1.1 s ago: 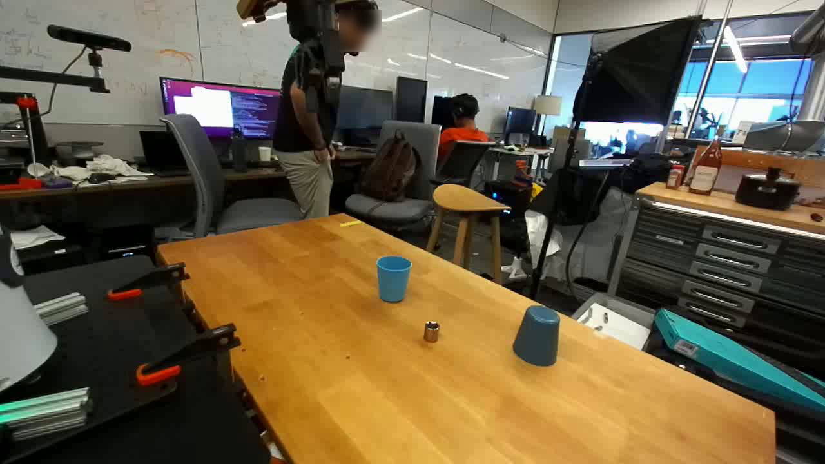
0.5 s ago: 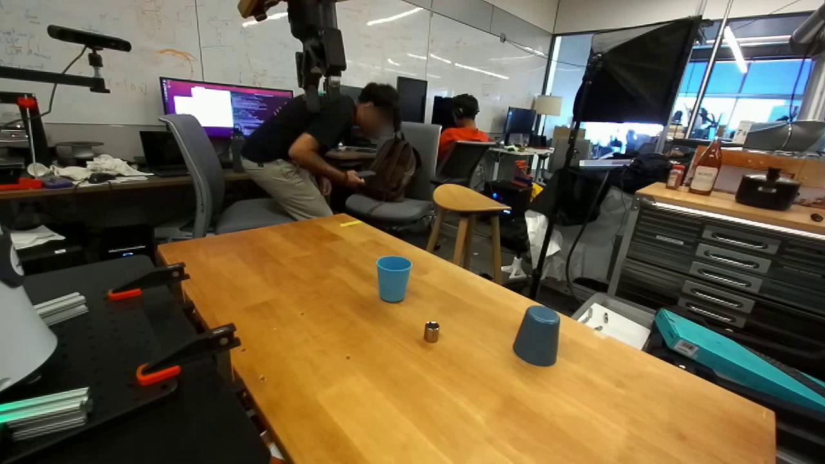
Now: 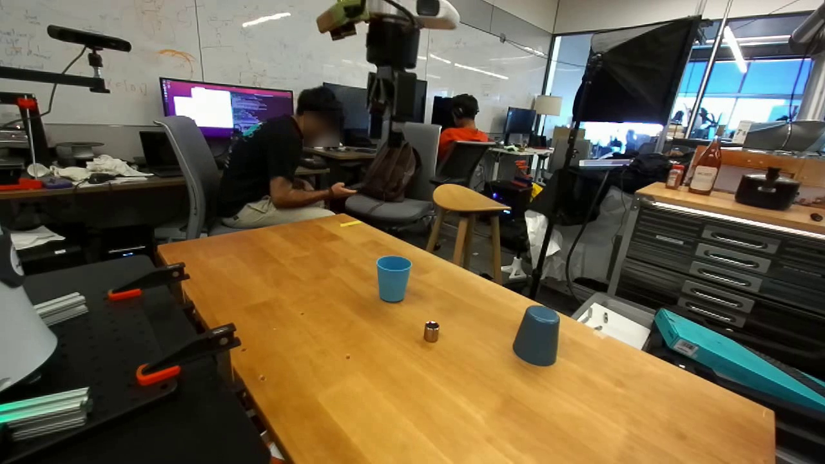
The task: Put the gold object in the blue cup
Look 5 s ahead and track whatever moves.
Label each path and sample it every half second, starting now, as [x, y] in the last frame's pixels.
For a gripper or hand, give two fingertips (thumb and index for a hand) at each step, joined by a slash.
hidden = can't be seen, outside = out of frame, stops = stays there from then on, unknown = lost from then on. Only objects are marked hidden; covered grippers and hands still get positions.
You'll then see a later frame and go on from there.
small gold metal cylinder: [431, 331] [431, 331] [431, 331] [431, 331] [432, 334] [432, 287] [410, 238] [391, 245] hidden hidden hidden
human hand on the left: [347, 186]/[356, 192] [320, 176]/[330, 180] [323, 183]/[331, 188] [319, 166]/[327, 171] [306, 163]/[312, 167] outside outside outside outside outside outside
gripper: [396, 149]/[377, 141] [441, 249]/[427, 226] [451, 328]/[437, 301] [440, 349]/[427, 321] [434, 351]/[430, 338] [440, 312]/[436, 302] [404, 233]/[401, 224] [386, 252]/[384, 243] [390, 265]/[388, 254] [399, 266]/[392, 240] [416, 223]/[392, 201]

